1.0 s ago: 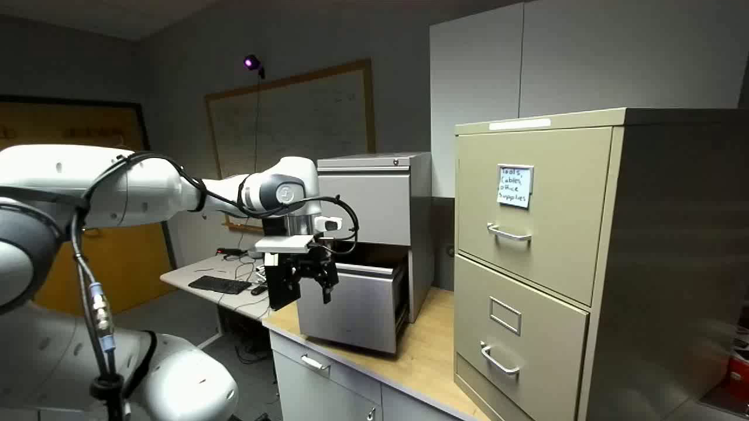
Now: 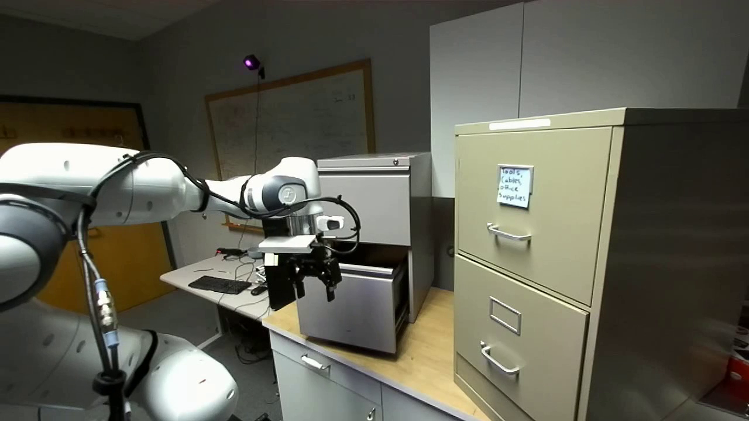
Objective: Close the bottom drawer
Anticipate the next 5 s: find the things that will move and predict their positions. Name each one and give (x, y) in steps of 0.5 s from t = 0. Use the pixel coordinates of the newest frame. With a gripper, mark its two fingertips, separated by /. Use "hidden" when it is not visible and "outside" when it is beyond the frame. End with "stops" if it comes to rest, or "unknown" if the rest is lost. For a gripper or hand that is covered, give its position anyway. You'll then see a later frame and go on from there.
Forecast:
grey metal cabinet drawer: (350, 302) (350, 302) (350, 302) (350, 302) (351, 301) (354, 297) (359, 291) stops
gripper: (331, 300)/(303, 297) (342, 288)/(321, 289) (342, 271)/(337, 272) (344, 280)/(344, 280) (350, 275)/(350, 275) (356, 269)/(356, 269) (367, 256)/(367, 256) (389, 225)/(389, 225) (401, 251)/(401, 251) (399, 267)/(399, 267) (392, 258)/(392, 258)

